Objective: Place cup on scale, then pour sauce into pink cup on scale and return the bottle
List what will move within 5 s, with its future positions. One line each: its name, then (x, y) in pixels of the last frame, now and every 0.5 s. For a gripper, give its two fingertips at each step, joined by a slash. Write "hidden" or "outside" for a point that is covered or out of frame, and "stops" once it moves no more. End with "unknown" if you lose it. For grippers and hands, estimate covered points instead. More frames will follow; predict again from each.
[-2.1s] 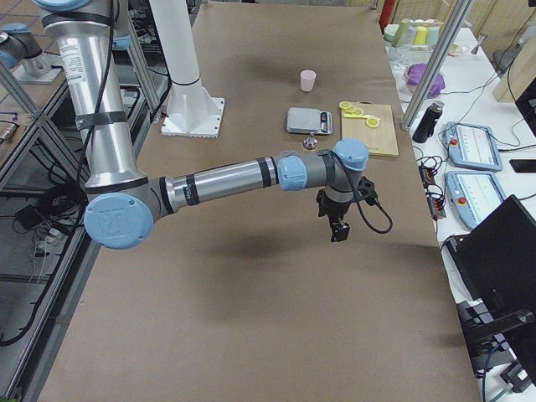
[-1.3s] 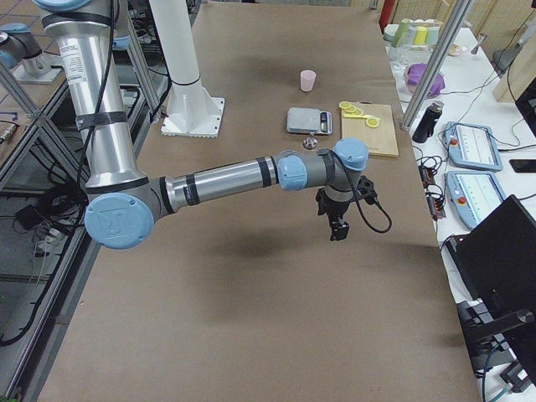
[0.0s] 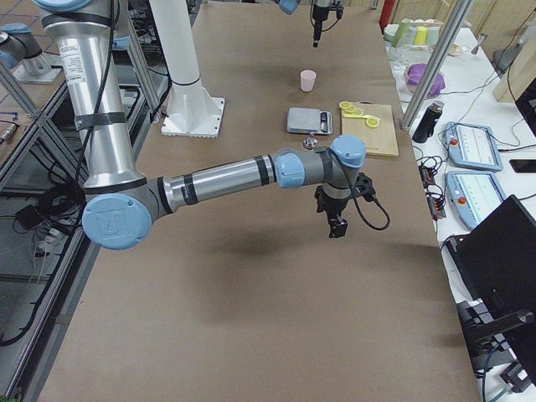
pink cup: (307, 80) (307, 80) (307, 80) (307, 80) (307, 80) (309, 80) (311, 80) (312, 82) (311, 87) (304, 98) (302, 105)
robot's left gripper: (314, 48)/(314, 55) (311, 63)/(310, 70) (307, 71)/(306, 76) (305, 75)/(304, 79) (304, 76)/(304, 79) (305, 77)/(304, 79) (308, 77)/(308, 77) (314, 76)/(314, 76) (304, 84)/(305, 84) (296, 97)/(296, 97) (298, 103)/(298, 103)
robot's right gripper: (320, 213)/(331, 237) (318, 211)/(329, 235) (319, 211)/(330, 235) (319, 212)/(330, 235) (319, 211)/(331, 235) (320, 211)/(331, 235) (320, 212)/(331, 236) (319, 213)/(330, 237) (320, 213)/(331, 237) (321, 197)/(335, 218) (316, 179)/(332, 198)

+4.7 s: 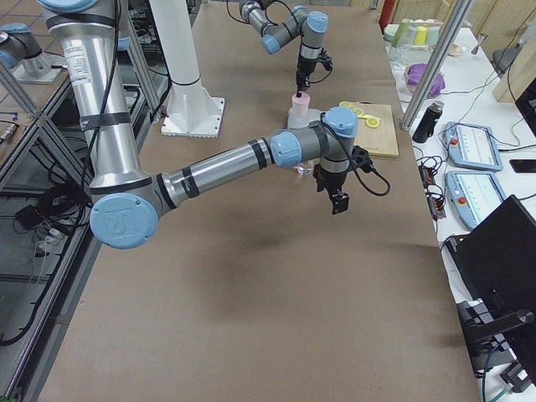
robot's left gripper: (298, 102)/(298, 102) (299, 103)/(299, 104) (300, 105)/(300, 106) (304, 100)/(306, 106) (309, 80)/(313, 88) (318, 62)/(321, 70) (323, 53)/(326, 62) stops
robot's right gripper: (319, 188)/(334, 209) (314, 172)/(330, 190) (309, 165)/(326, 183) (307, 163)/(324, 181) (308, 160)/(326, 176) (310, 158)/(329, 173) (312, 158)/(328, 174) (306, 151)/(322, 166) (292, 151)/(307, 165) (289, 150)/(302, 164) (289, 149)/(300, 163)

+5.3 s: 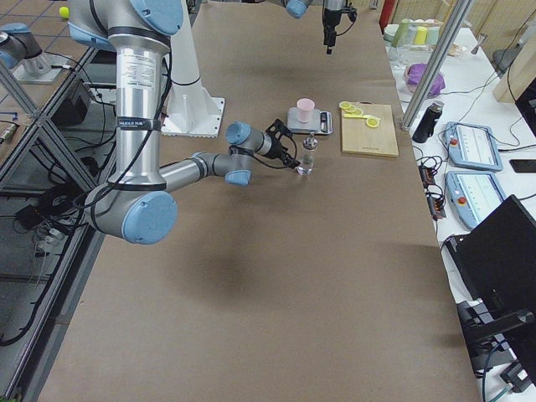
clear glass sauce bottle: (307, 157) (307, 157) (307, 157) (307, 157) (307, 157) (308, 157) (309, 157) (312, 154) (317, 146) (323, 138) (321, 129)
robot's left gripper: (324, 50)/(327, 58) (324, 50)/(327, 58) (324, 50)/(327, 58) (324, 50)/(326, 59) (324, 51)/(326, 59) (324, 51)/(326, 59) (324, 51)/(326, 59) (324, 51)/(326, 59) (324, 51)/(326, 59) (324, 46)/(325, 54) (327, 29)/(326, 37)
robot's right gripper: (288, 152)/(299, 164) (291, 151)/(302, 164) (293, 152)/(304, 164) (296, 155)/(307, 167) (298, 157)/(308, 168) (301, 156)/(311, 167) (306, 157)/(315, 167) (309, 154)/(318, 164) (314, 151)/(322, 160) (322, 140)/(331, 149) (318, 134)/(328, 137)

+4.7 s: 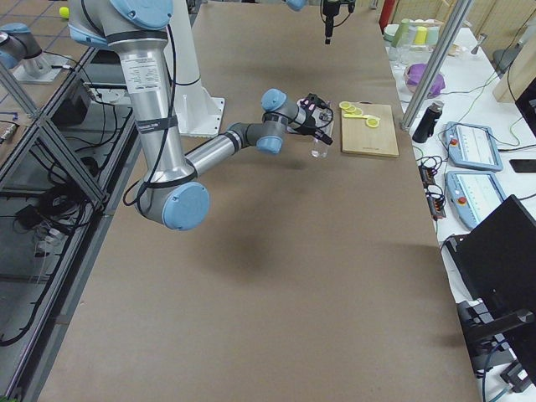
clear glass sauce bottle: (323, 134) (318, 125) (317, 121) (317, 121) (319, 122) (320, 121) (320, 119) (320, 117) stops
robot's left gripper: (326, 38)/(326, 46) (327, 22)/(325, 28) (325, 13)/(320, 19) (324, 10)/(319, 16) stops
robot's right gripper: (321, 137)/(331, 143) (317, 131)/(327, 132) (315, 128)/(326, 125) (317, 127)/(328, 121) (320, 131)/(331, 124) (319, 131)/(330, 123) (319, 130)/(330, 120) (320, 129)/(331, 118) (321, 126)/(332, 115) stops

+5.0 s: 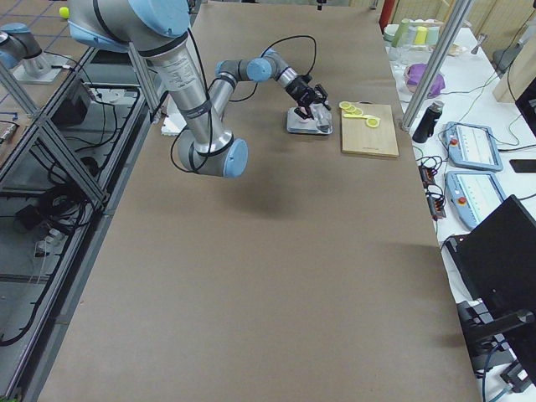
clear glass sauce bottle: (320, 114) (319, 113) (318, 112) (314, 104) (312, 104) (312, 119) (312, 134) (311, 147) (308, 156) (306, 159) (305, 159)
robot's left gripper: (323, 9)/(318, 15) (323, 9)/(318, 15) (323, 8)/(319, 14) (324, 7)/(320, 13) (326, 7)/(322, 13) (331, 9)/(326, 15) stops
robot's right gripper: (320, 124)/(331, 113) (320, 124)/(331, 113) (317, 119)/(328, 109) (308, 113)/(318, 107) (314, 115)/(323, 118) (317, 123)/(324, 132) (315, 140)/(320, 151) (312, 155)/(317, 166) (309, 159)/(313, 169) (306, 156)/(312, 168) (304, 152)/(311, 167)

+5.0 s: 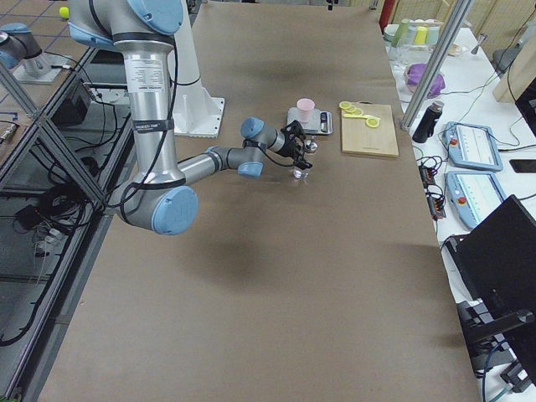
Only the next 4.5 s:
robot's left gripper: (335, 9)/(329, 15) (335, 9)/(329, 15) (335, 9)/(329, 15) (335, 9)/(329, 15) (335, 9)/(329, 15) (333, 9)/(328, 15) (330, 1)/(326, 7) outside outside outside
robot's right gripper: (304, 152)/(311, 167) (300, 153)/(307, 168) (290, 152)/(297, 168) (280, 158)/(286, 174) (281, 170)/(287, 188) (299, 187)/(304, 209) (326, 200)/(330, 222) (338, 196)/(341, 220) (329, 208)/(332, 234) (319, 218)/(321, 245)

